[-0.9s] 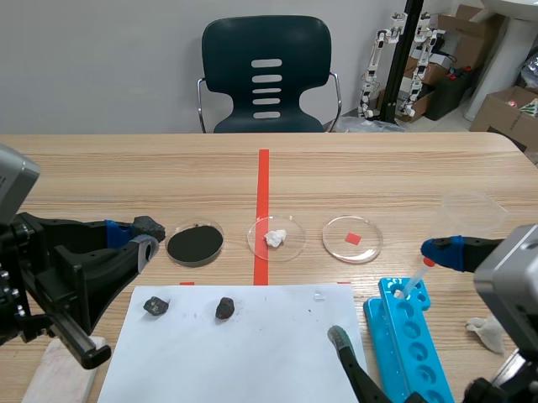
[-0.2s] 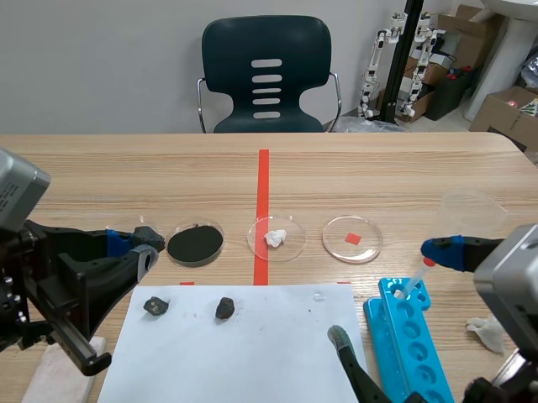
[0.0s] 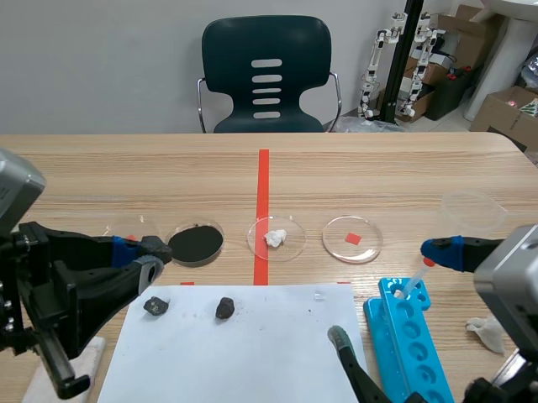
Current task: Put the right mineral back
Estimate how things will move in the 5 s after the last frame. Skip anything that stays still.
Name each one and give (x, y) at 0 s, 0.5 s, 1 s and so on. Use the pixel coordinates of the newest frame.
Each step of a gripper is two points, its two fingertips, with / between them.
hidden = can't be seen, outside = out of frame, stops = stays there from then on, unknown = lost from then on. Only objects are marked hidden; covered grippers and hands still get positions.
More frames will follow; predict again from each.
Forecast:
dark gray mineral: (156, 250) (212, 240) (258, 237) (272, 264) (271, 290) hidden hidden hidden hidden hidden hidden
robot's left gripper: (147, 255)/(154, 261) (203, 245)/(210, 252) (251, 241)/(258, 245) (273, 264)/(280, 267) (272, 293)/(279, 296) (289, 286)/(296, 290) (289, 298)/(297, 302) (297, 322)/(305, 326) (290, 295)/(297, 299) (288, 304)/(296, 308) (286, 308)/(301, 316)

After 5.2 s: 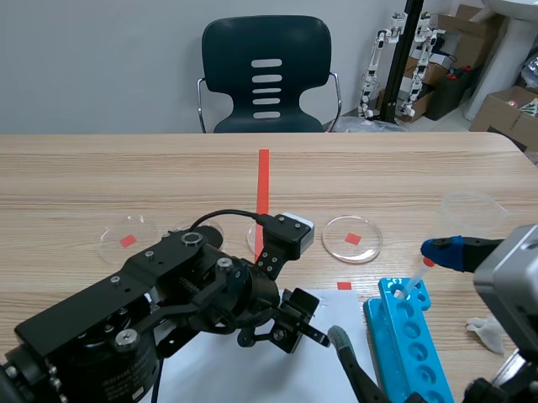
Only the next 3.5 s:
robot's left gripper: (283, 306)/(305, 317) (275, 289)/(306, 304) (247, 262)/(305, 286) (245, 263)/(311, 291) stops

